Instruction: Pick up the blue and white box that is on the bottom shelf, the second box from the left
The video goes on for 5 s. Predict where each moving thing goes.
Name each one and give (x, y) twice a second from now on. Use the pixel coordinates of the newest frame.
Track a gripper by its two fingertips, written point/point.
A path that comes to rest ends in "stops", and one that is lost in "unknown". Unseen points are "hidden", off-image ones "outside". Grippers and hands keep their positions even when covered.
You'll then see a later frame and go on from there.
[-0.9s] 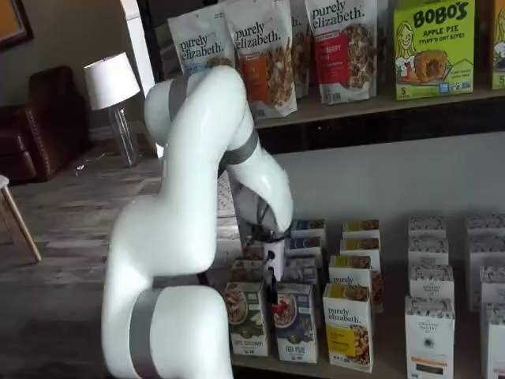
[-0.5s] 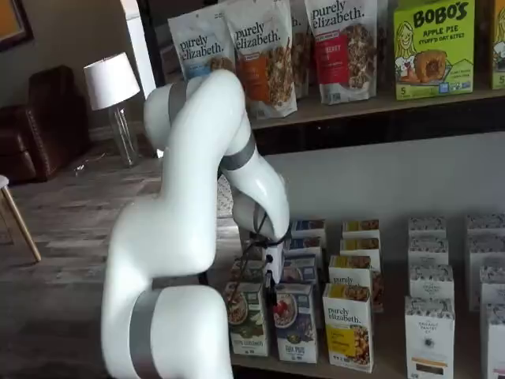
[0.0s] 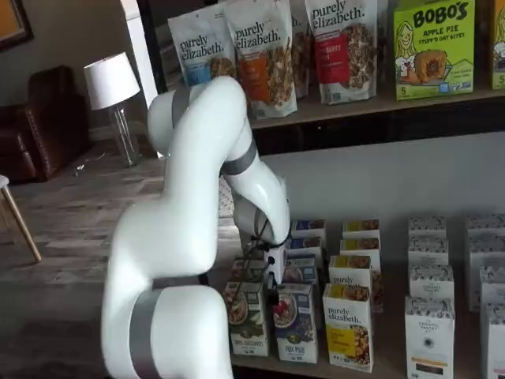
gripper: (274, 301)/(280, 276) (278, 299)/(283, 274) (280, 298)/(285, 274) (283, 300)/(288, 276) (285, 302)/(290, 278) (285, 305)/(290, 281) (286, 307)/(290, 284) (285, 309)/(290, 286) (286, 307)/(289, 289) stops

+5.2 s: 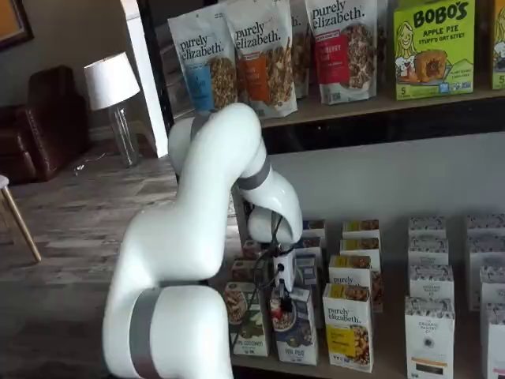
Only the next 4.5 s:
blue and white Flax Plus box: (294, 325) (294, 326) (293, 328) (290, 331) (286, 332) (282, 333) (278, 333) (273, 330) (265, 320) (257, 310)
gripper: (287, 306)/(290, 293) (287, 307)/(290, 294) (286, 308)/(289, 296) (283, 309)/(286, 297) (279, 310)/(282, 298) (274, 309)/(277, 297) (270, 308)/(273, 296) (266, 306)/(269, 294) (257, 294)/(262, 282) (250, 280)/(255, 268)

